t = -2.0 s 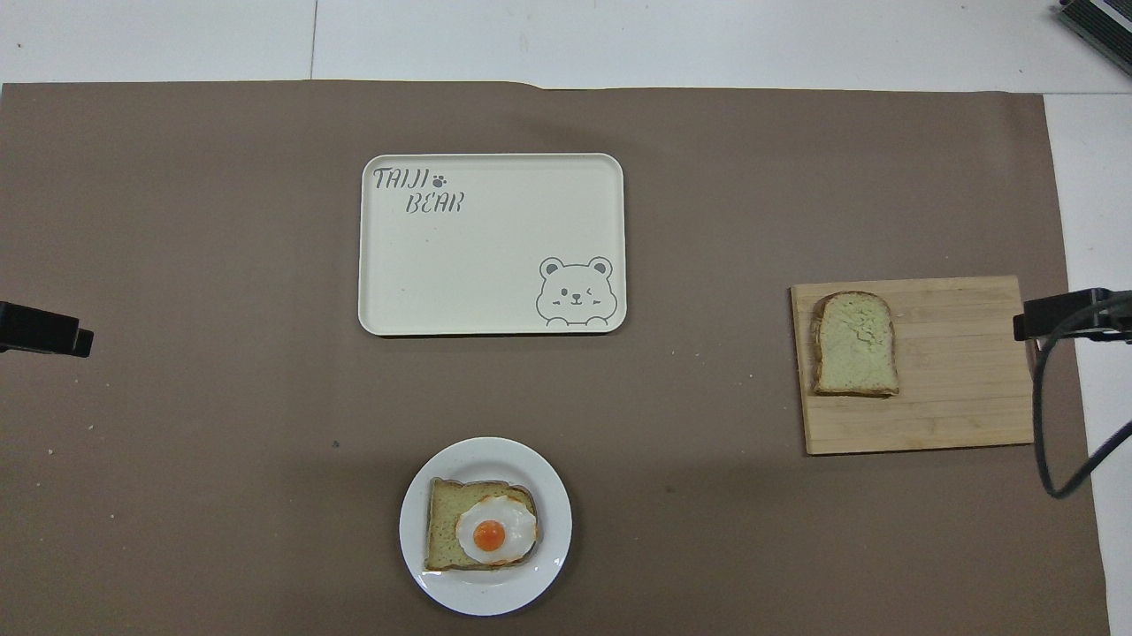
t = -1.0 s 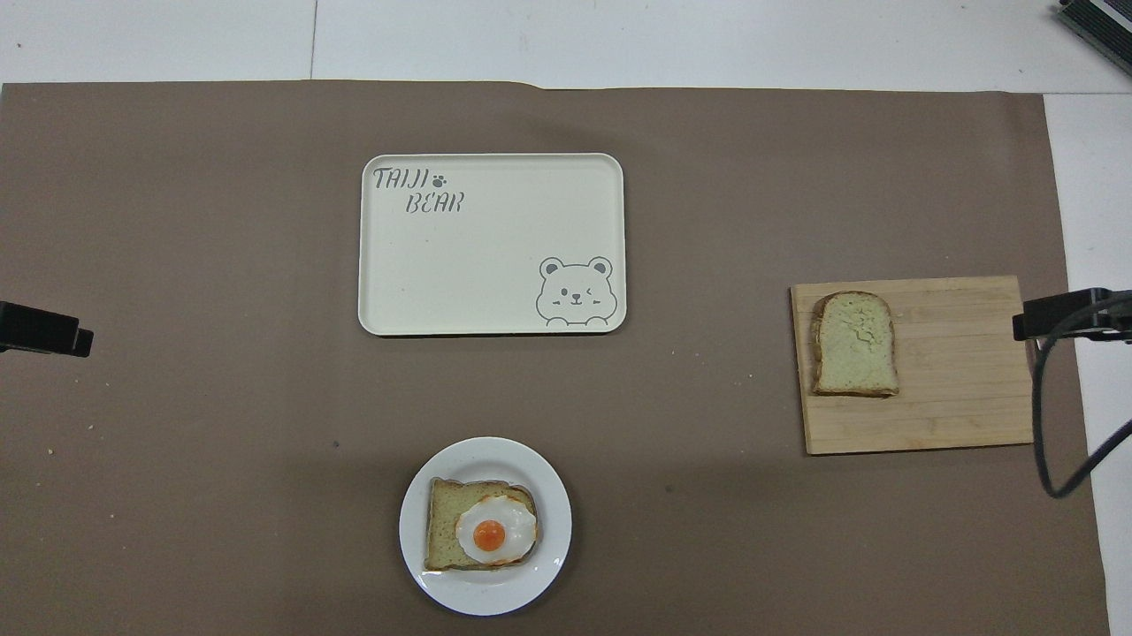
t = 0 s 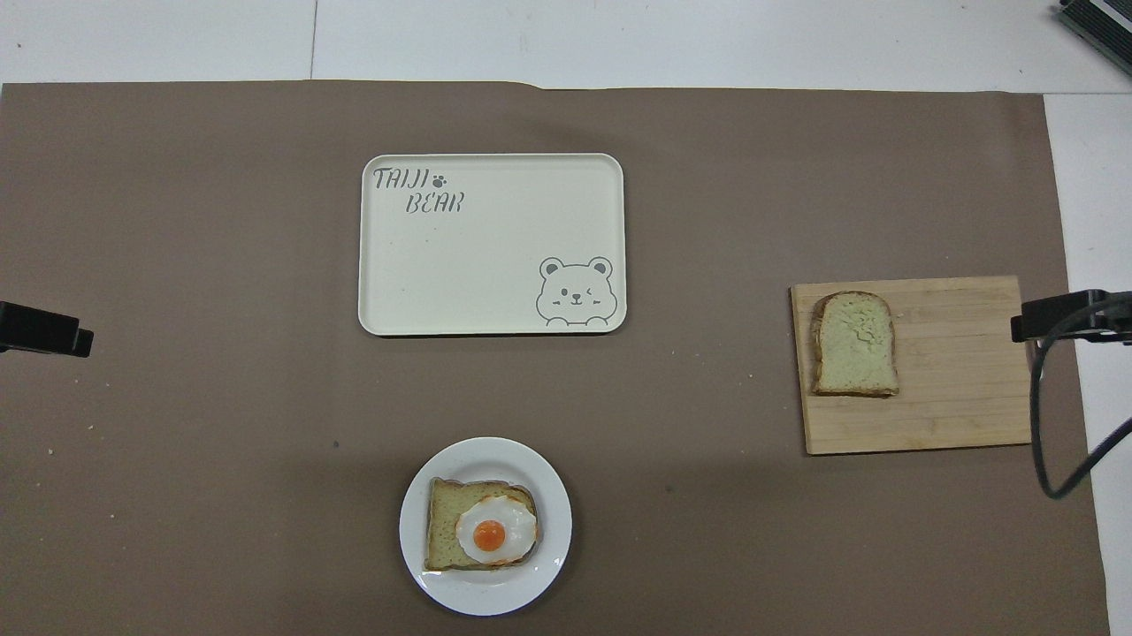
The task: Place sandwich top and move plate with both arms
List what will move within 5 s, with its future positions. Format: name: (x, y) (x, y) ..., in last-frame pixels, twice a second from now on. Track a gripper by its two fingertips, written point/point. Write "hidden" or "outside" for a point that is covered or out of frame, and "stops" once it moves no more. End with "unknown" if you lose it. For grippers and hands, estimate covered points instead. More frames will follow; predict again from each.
right gripper: (1012, 329)/(1022, 318) (1012, 329)/(1022, 318) (1012, 329)/(1022, 318) (1012, 329)/(1022, 318) (1010, 330)/(1021, 320) (1000, 315)/(1011, 305) (975, 309)/(983, 299) (931, 291)/(934, 284) (894, 283)/(899, 278) (868, 294)/(873, 288) (846, 317)/(851, 311)

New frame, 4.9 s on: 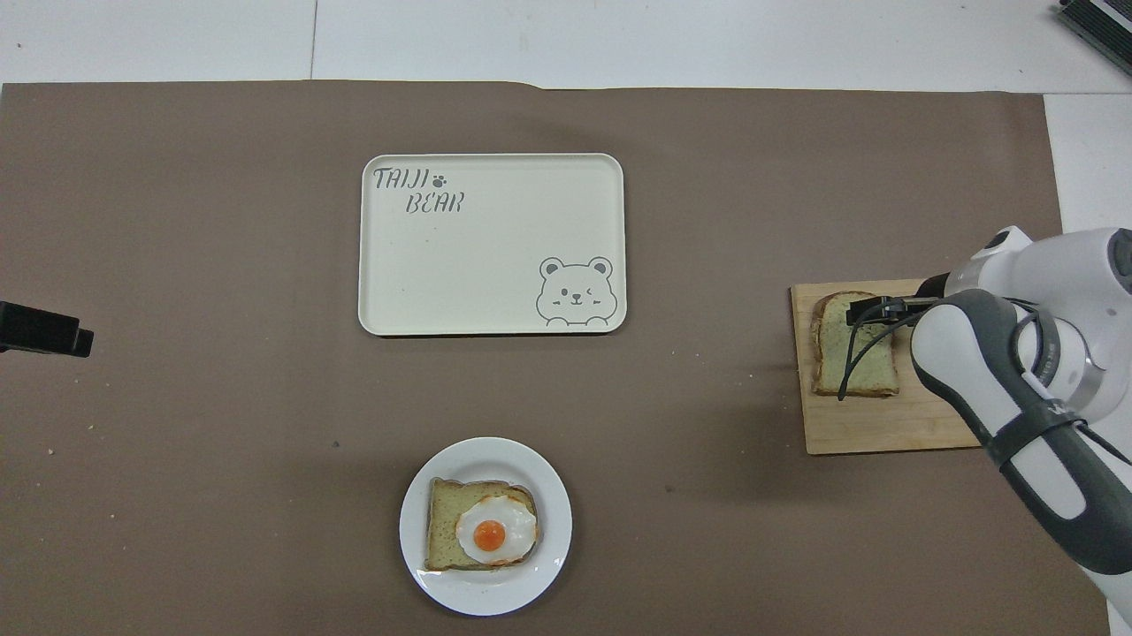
plain bread slice: (854, 345) (854, 344) (854, 343) (854, 343) (856, 334) (871, 337) (857, 359) (813, 380) (696, 416) (575, 453) (490, 486)
right gripper: (845, 316)/(851, 311) (848, 318)/(853, 313) (865, 318)/(869, 314) (868, 316)/(872, 313) (872, 309)/(875, 306) (887, 309)/(891, 306) (870, 327)/(873, 323) (821, 343)/(825, 340) (692, 370)/(694, 367) (566, 405)/(567, 401) (478, 447)/(478, 445)

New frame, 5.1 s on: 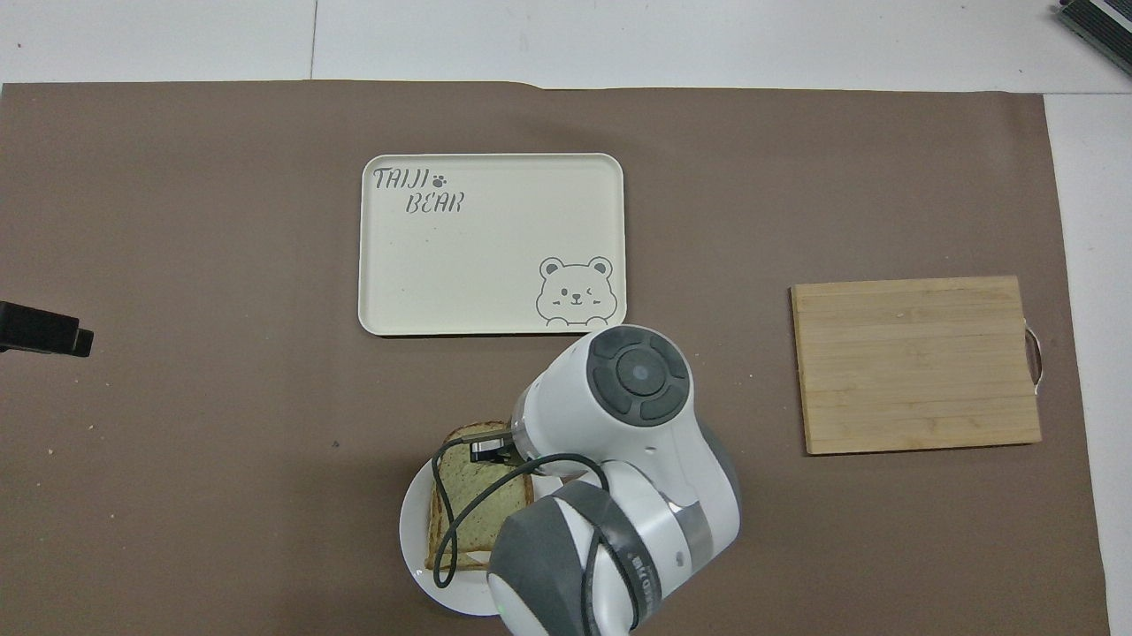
plain bread slice: (483, 489) (474, 521) (469, 514) stops
left gripper: (92, 343)/(80, 337) (92, 343)/(80, 337) (92, 343)/(80, 337) (92, 343)/(80, 337) (92, 343)/(80, 337) (92, 343)/(80, 337) (92, 343)/(80, 337) (92, 343)/(80, 337) (92, 343)/(80, 337) (94, 346)/(82, 340) (111, 369)/(97, 362)
right gripper: (470, 452)/(470, 450) (455, 491)/(455, 489) (455, 479)/(455, 477) (458, 479)/(458, 477) (464, 476)/(462, 473) (496, 452)/(493, 450) (607, 395)/(605, 390) (709, 371)/(708, 363) (883, 366)/(889, 354) (975, 351)/(987, 337) (1003, 305)/(1014, 295)

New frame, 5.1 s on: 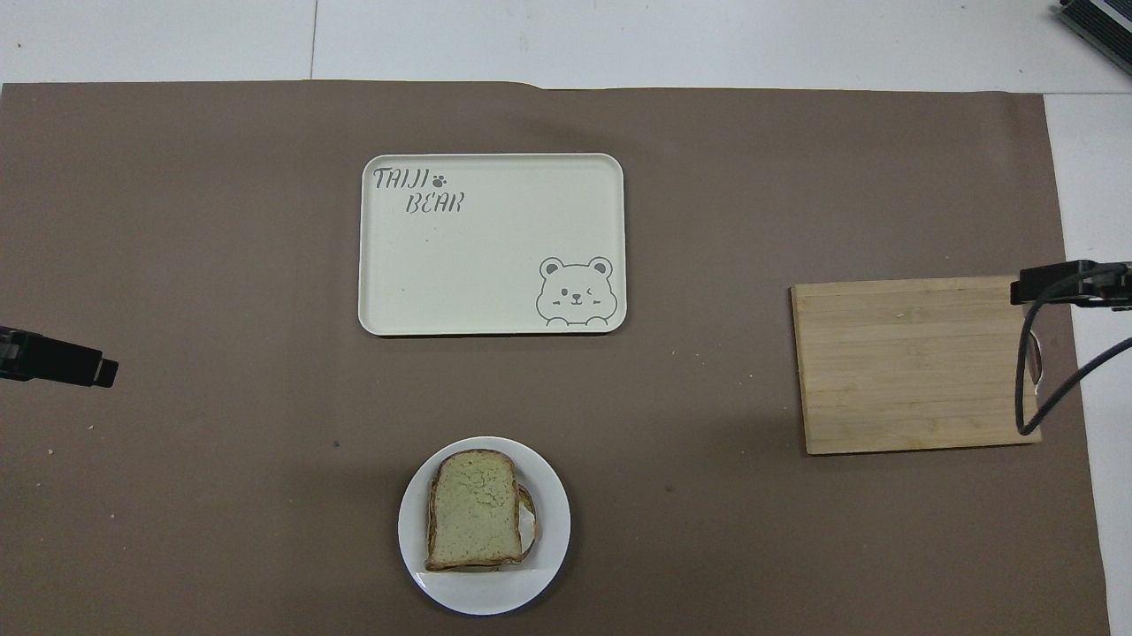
plain bread slice: (474, 509) (474, 509) (474, 509) (474, 509) (474, 509) (474, 509) (478, 510) (474, 504) (462, 495) (416, 323) (436, 251)
round white plate: (485, 526) (485, 526) (485, 526) (485, 526) (485, 526) (485, 526) (488, 526) (477, 519) (464, 511) (424, 337) (445, 264)
bread slice with fried egg: (479, 525) (479, 525) (479, 525) (479, 525) (479, 525) (479, 525) (482, 525) (472, 518) (459, 509) (419, 336) (440, 266)
left gripper: (115, 375)/(101, 367) (218, 416)/(202, 414) (297, 443)/(283, 445) (385, 494)/(373, 501) (415, 522)/(403, 526) (428, 528)/(421, 530) (425, 530)/(427, 530) (409, 523)/(413, 523) (395, 514)/(398, 514) (354, 360)/(357, 360) (382, 292)/(385, 292)
right gripper: (1010, 293)/(1021, 284) (1043, 282)/(1058, 273) (1038, 302)/(1050, 293) (1031, 327)/(1046, 317) (1026, 346)/(1040, 335) (1001, 348)/(1012, 339) (1001, 341)/(1012, 332) (1005, 332)/(1016, 323) (1006, 330)/(1017, 322) (1015, 330)/(1028, 322) (1015, 330)/(1028, 322)

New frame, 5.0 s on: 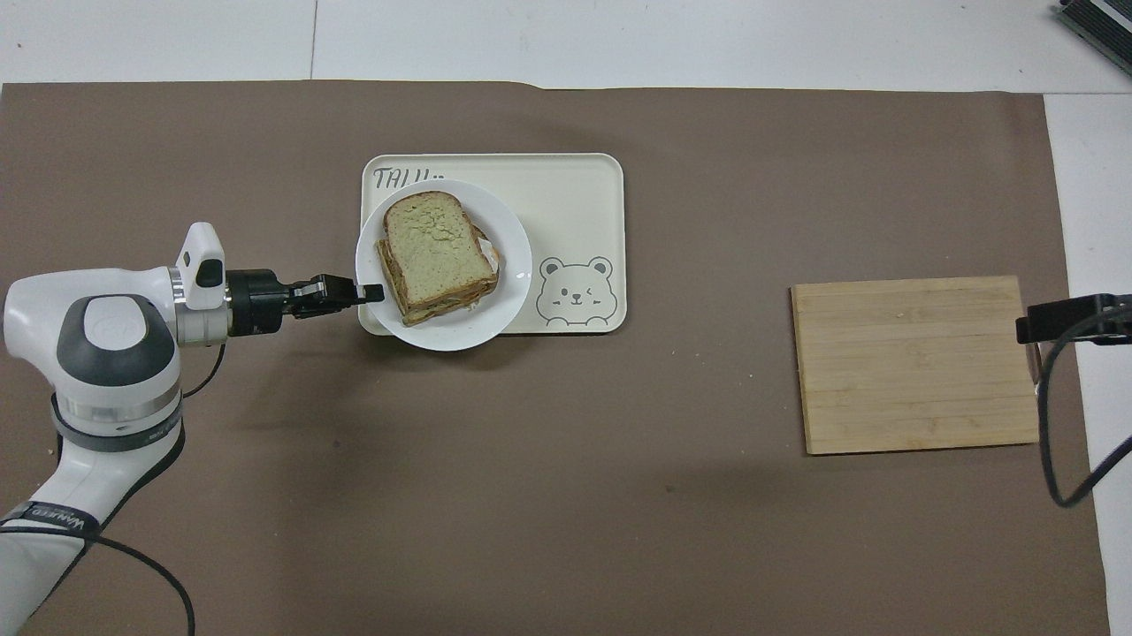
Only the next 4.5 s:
plain bread slice: (435, 253) (465, 211) stops
round white plate: (444, 265) (474, 226) (485, 221) stops
bread slice with fried egg: (439, 267) (469, 230) (478, 226) stops
left gripper: (380, 293)/(384, 293) (432, 259)/(435, 257) (438, 223)/(427, 218) (402, 196)/(388, 191) (361, 204)/(348, 198) (162, 238)/(153, 228) (63, 324)/(44, 315) (54, 332)/(35, 323) (51, 329)/(32, 320) (53, 322)/(34, 313)

